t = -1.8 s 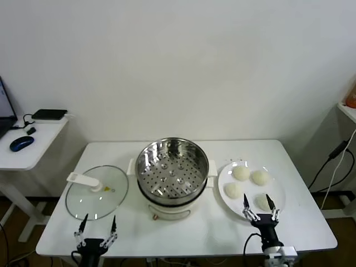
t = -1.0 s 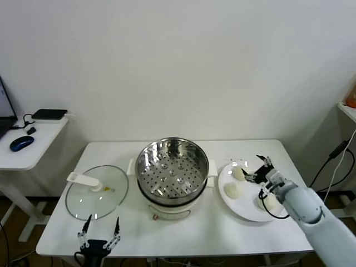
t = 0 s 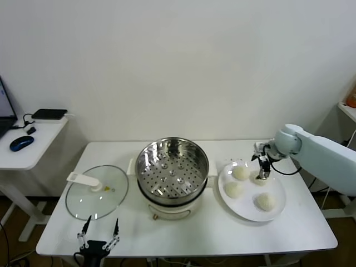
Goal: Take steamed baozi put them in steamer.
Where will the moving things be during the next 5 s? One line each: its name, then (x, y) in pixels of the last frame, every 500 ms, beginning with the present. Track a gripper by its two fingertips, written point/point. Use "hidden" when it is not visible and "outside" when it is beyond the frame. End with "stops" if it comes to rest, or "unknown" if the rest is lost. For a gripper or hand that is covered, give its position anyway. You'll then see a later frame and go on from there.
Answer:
white baozi: (241, 173) (241, 173) (241, 173) (240, 173) (238, 168) (230, 152) (203, 143) (184, 147) (174, 153) (174, 157) (174, 157)
robot's right gripper: (254, 159)/(257, 177) (249, 161)/(253, 178) (244, 162)/(247, 178) (240, 164)/(243, 179) (240, 162)/(242, 175) (227, 143)/(234, 155) (196, 135)/(208, 146) (172, 139)/(186, 145) (167, 151)/(181, 155) (163, 148)/(182, 154) (169, 143)/(189, 154)

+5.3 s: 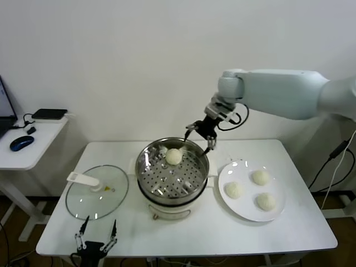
white baozi: (233, 190) (233, 190) (233, 190) (233, 190) (233, 190) (233, 188) (233, 179) (216, 162) (181, 154) (165, 164) (158, 169)
robot's right gripper: (190, 139)/(205, 155) (224, 153)/(231, 172) (237, 169)/(241, 188) (234, 177)/(238, 195) (235, 178)/(238, 196) (235, 181)/(237, 194) (236, 171)/(240, 185) (218, 151)/(222, 166) (180, 144)/(184, 159) (165, 154)/(168, 168) (158, 159)/(162, 172)

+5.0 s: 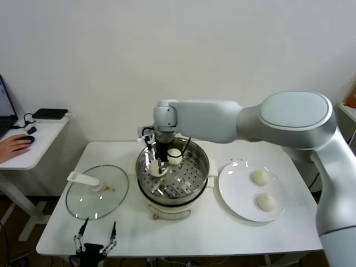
white baozi: (266, 202) (266, 202) (266, 202) (266, 202) (266, 202) (266, 202) (265, 199) (261, 191) (231, 162) (201, 160) (178, 175)
robot's right gripper: (158, 159)/(162, 172) (160, 150)/(164, 169) (210, 146)/(218, 164) (251, 167)/(261, 186) (265, 183)/(276, 202) (266, 189)/(275, 208) (265, 192)/(272, 208) (260, 186)/(267, 199) (233, 152)/(244, 165) (188, 146)/(203, 155) (169, 168)/(185, 174)

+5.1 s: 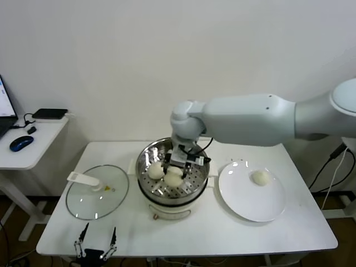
white baozi: (174, 178) (171, 187) stops
white baozi: (260, 177) (260, 177) (260, 177) (260, 177) (260, 177) (260, 177) (260, 177) (260, 177) (260, 174) (248, 167) (221, 155)
robot's right gripper: (167, 171)/(184, 176) (165, 181)/(181, 186) (172, 163)/(193, 173) (228, 141)/(244, 156) (263, 151)/(275, 167) (263, 162)/(273, 179) (261, 168)/(269, 184) (260, 168)/(268, 182) (259, 169)/(265, 180) (257, 159)/(263, 170) (230, 137)/(235, 150)

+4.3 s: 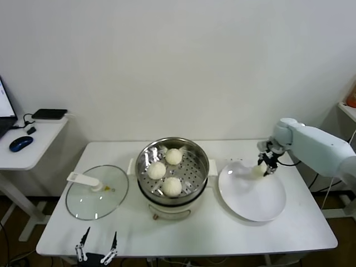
white baozi: (259, 171) (232, 160) (204, 149) (194, 164) (191, 172) stops
robot's left gripper: (89, 225)/(115, 229) (93, 224)/(118, 228) (94, 222)/(119, 227) (94, 225)/(119, 229) (92, 224)/(117, 229) (91, 224)/(116, 229) (92, 221)/(117, 226) (95, 219)/(120, 224) stops
robot's right gripper: (260, 166)/(265, 177) (243, 144)/(249, 156) (210, 138)/(215, 151) (197, 155)/(201, 168) (192, 163)/(196, 176) (193, 149)/(198, 169) (196, 129)/(194, 150) (214, 122)/(201, 140) (242, 141)/(222, 151) (264, 179)/(241, 181) (273, 195)/(249, 194)

